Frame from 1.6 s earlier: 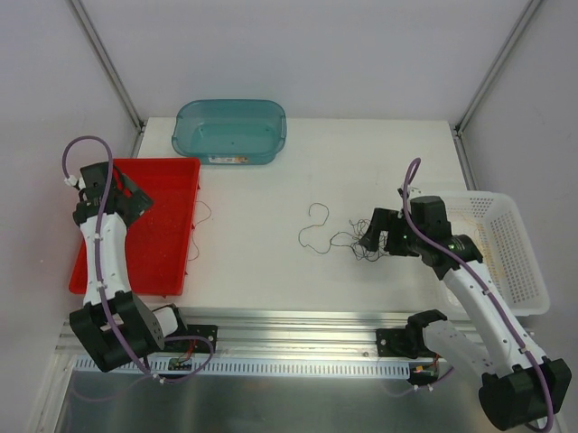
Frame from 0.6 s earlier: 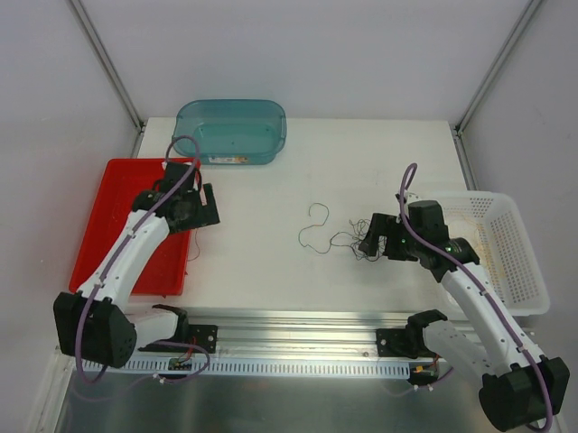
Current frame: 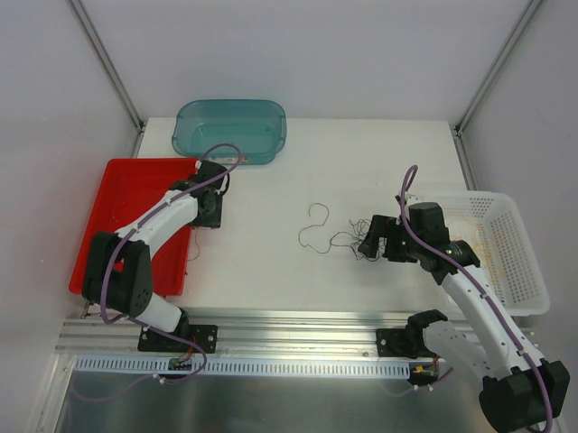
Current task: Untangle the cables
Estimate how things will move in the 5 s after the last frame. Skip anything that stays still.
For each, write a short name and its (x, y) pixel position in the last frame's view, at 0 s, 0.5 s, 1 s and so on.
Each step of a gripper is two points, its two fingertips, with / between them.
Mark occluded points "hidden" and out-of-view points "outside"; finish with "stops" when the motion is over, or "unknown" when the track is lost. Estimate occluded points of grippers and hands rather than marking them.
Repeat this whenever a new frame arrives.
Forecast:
thin red cable: (188, 229) (173, 216) (159, 211) (150, 215) stops
thin black cable: (332, 233) (332, 233) (332, 233) (332, 233) (332, 233) (326, 237) (320, 242) (318, 244) (307, 233) (288, 208) (248, 180)
thin black cable: (367, 241) (367, 241) (367, 241) (367, 241) (367, 241) (355, 246) (343, 252) (340, 255) (349, 251) (361, 245) (347, 244)
thin black cable: (372, 241) (372, 241) (372, 241) (372, 241) (372, 241) (362, 247) (350, 253) (346, 256) (355, 250) (367, 242) (368, 243)
robot's left gripper: (198, 225)/(211, 226) (199, 202)/(200, 202) (154, 191)/(156, 190) (145, 212)/(173, 207) (149, 196)/(182, 186) (194, 195)/(226, 192) (256, 235)/(283, 227) (282, 250)/(293, 246) (274, 234)/(275, 234) (225, 190)/(226, 190) (163, 118)/(164, 117)
robot's right gripper: (360, 249)/(387, 251) (360, 249)/(387, 251) (359, 250)/(387, 253) (361, 253)/(389, 256) (359, 246)/(385, 248) (329, 249)/(329, 249) (321, 254)/(321, 254) (320, 256)/(320, 256) (346, 252)/(346, 252) (381, 249)/(381, 249) (386, 254)/(386, 254)

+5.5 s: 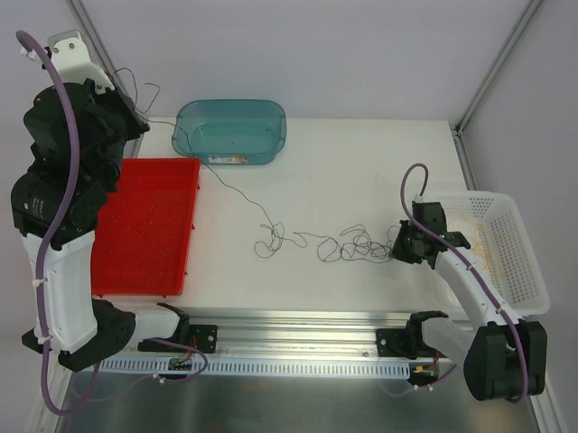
thin black cable: (199, 161) (253, 182) (256, 207) (256, 210) (240, 201) hidden hidden (181, 140) (210, 114) (219, 79) (231, 111)
thin black cable: (321, 244) (305, 245) (307, 245) (307, 245) (327, 246) (359, 236) (389, 225) (369, 239) stops
thin black cable: (368, 245) (360, 243) (359, 244) (359, 244) (360, 244) (379, 241) (401, 238) (394, 240) stops
robot's left gripper: (128, 99)/(130, 98) (215, 146)/(216, 146) (225, 181)/(226, 181) (221, 189)/(222, 188) (204, 180)/(206, 179) (113, 169)/(114, 169) (128, 166)/(130, 165) (129, 107)/(131, 106) (166, 67)/(168, 66) (184, 32)/(186, 31) (203, 61)/(205, 60)
robot's right gripper: (390, 255)/(391, 255) (364, 238)/(383, 239) (314, 238)/(333, 229) (291, 237)/(306, 228) (312, 240)/(312, 240) (396, 205)/(396, 205) (394, 208)/(394, 208) (359, 237)/(376, 240) (344, 243)/(368, 244) (343, 249)/(368, 249) (342, 252)/(366, 250)

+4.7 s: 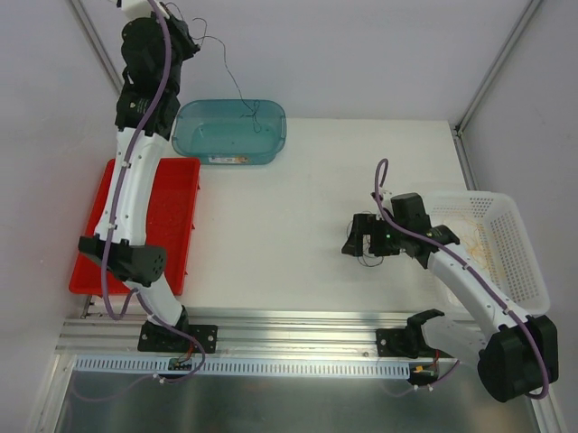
thin black cable: (223, 66) (235, 134) stops
thin black cable: (369, 240) (369, 240) (369, 240) (369, 240) (337, 246) (316, 260) (311, 265) (312, 267) (310, 262) (283, 230) hidden
thin black cable: (393, 242) (393, 242) (393, 242) (393, 242) (363, 251) (341, 258) (335, 258) (336, 258) (336, 257) (353, 247) (380, 244)
robot's left gripper: (183, 24)/(185, 23) (211, 100)/(214, 99) (207, 135)/(231, 128) (213, 166)/(242, 159) (239, 244)/(265, 241) (244, 255)/(271, 249) (279, 242)/(303, 250) (298, 250)/(300, 251) (294, 250)/(295, 250) (258, 206)/(259, 206) (148, 164)/(150, 164)
robot's right gripper: (343, 250)/(368, 249) (342, 253)/(366, 251) (350, 252)/(377, 251) (367, 239)/(394, 242) (347, 258)/(347, 258) (315, 278)/(327, 270) (333, 257)/(359, 250) (344, 258)/(373, 259) (332, 258)/(357, 259) (365, 251)/(365, 251) (401, 243)/(401, 243)

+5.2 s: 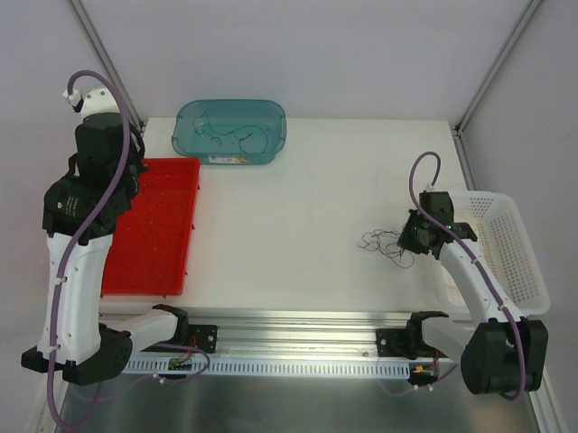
thin black cable: hidden (211, 179) (252, 203) (279, 219) (279, 218) (277, 218) (278, 221) (281, 221) (284, 222) (281, 216) (265, 197)
robot's left gripper: (121, 154)/(123, 154) (168, 149)/(169, 148) (234, 178)/(235, 178) (261, 190)/(262, 190) (263, 188)/(264, 188) (247, 183)/(249, 184) (256, 189)/(257, 189) (262, 188)/(262, 188) (266, 185)/(267, 185) (263, 179)/(264, 179) (201, 156)/(202, 156)
robot's right gripper: (400, 244)/(400, 244) (380, 241)/(392, 245) (347, 225)/(365, 223) (308, 222)/(323, 216) (288, 221)/(295, 218) (311, 213)/(312, 212) (296, 218)/(307, 214) (288, 217)/(299, 215) (282, 220)/(290, 220) (288, 223)/(288, 223) (340, 230)/(340, 230)

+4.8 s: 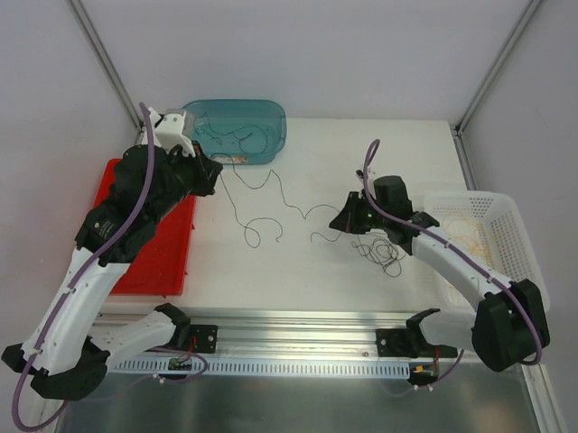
thin black cable: (269, 202) (257, 187) (262, 169) (228, 125) (238, 105) (233, 123) (229, 135) stops
thin black cable: (380, 253) (380, 253) (380, 253) (380, 253) (380, 253) (380, 253) (380, 253) (380, 253) (369, 246) (336, 222) (320, 232)
robot's left gripper: (220, 163)/(221, 163) (184, 133)/(185, 133) (202, 106)/(203, 106) (214, 84)/(215, 83) (202, 56)/(203, 55) (208, 90)/(221, 82) (197, 117)/(224, 104) (225, 188)/(253, 186) (239, 238)/(264, 237) (257, 238)/(282, 238) (280, 233)/(301, 231)
robot's right gripper: (330, 225)/(330, 225) (349, 241)/(349, 241) (330, 227)/(347, 224) (339, 230)/(359, 219) (344, 241)/(366, 232) (348, 245)/(373, 237) (359, 243)/(388, 242) (376, 238)/(396, 240) (383, 244)/(383, 244) (350, 217)/(350, 217) (320, 225)/(320, 225)

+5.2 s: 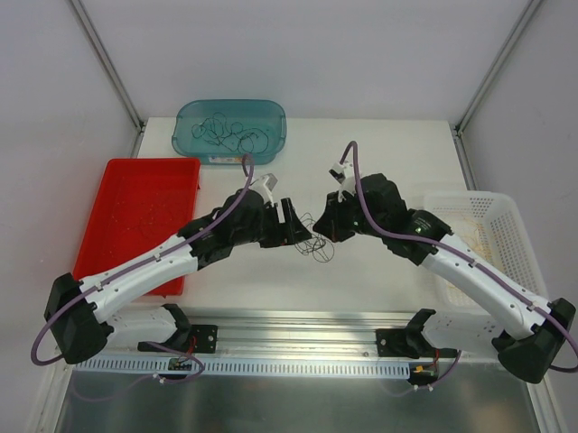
thin black cable: (312, 238) (306, 224) (296, 217) (308, 212) (319, 207) (297, 234) (345, 244) (337, 240) (326, 243) (309, 231) (289, 211)
robot's left gripper: (291, 237)/(310, 234) (288, 235)/(291, 234) (245, 225)/(246, 225) (225, 220)/(226, 220) (235, 200)/(236, 200) (221, 222)/(231, 218) (220, 229)/(246, 221) (270, 225)/(293, 237) (324, 218)/(341, 234) (331, 203)/(332, 204) (308, 159)/(309, 160)
robot's right gripper: (314, 227)/(314, 227) (312, 225)/(312, 225) (360, 207)/(360, 207) (416, 199)/(416, 199) (432, 210)/(432, 210) (389, 225)/(389, 225) (380, 222)/(380, 222) (370, 218)/(370, 218) (347, 221)/(347, 221) (340, 229)/(351, 221) (339, 224)/(361, 218)

